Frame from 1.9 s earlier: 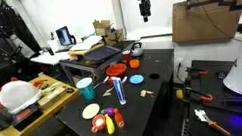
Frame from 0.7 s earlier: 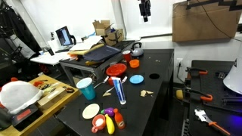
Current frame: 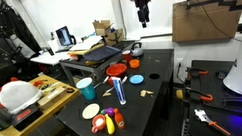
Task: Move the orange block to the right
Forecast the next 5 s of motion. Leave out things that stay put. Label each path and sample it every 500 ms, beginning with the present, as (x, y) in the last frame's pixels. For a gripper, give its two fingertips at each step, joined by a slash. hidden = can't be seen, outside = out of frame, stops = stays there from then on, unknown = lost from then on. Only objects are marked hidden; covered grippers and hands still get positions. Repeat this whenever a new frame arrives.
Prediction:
gripper: (147, 22)/(144, 27) (138, 33)/(134, 37) (129, 43)/(125, 46) (121, 52)/(119, 57) (115, 63)/(115, 68) (114, 68)/(118, 72) (109, 71)/(115, 74) (107, 74)/(116, 76) (108, 77)/(118, 79) (107, 78)/(117, 80) (108, 78)/(115, 80)

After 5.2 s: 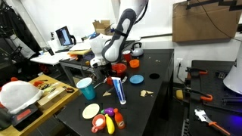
orange block: (110, 81) (109, 80) (109, 74) (108, 67) (109, 59) (115, 58) (122, 58) (128, 56) (134, 54) (140, 54) (144, 56)
gripper: (109, 79)/(114, 80) (108, 79)/(113, 80) (108, 73)/(113, 75) (108, 66)/(112, 67) (109, 59)/(111, 60) (114, 54)/(115, 56) (123, 56)/(122, 58) (130, 56)/(127, 58) (136, 53)/(133, 55) (142, 53)/(138, 55) (147, 55)/(142, 57)

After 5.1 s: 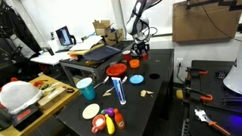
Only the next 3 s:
gripper: (147, 56)/(143, 58) (148, 57)/(143, 59) (147, 56)/(141, 58) (144, 52)/(135, 54) (140, 43)/(131, 46) (136, 38)/(127, 42) (136, 33)/(127, 37)

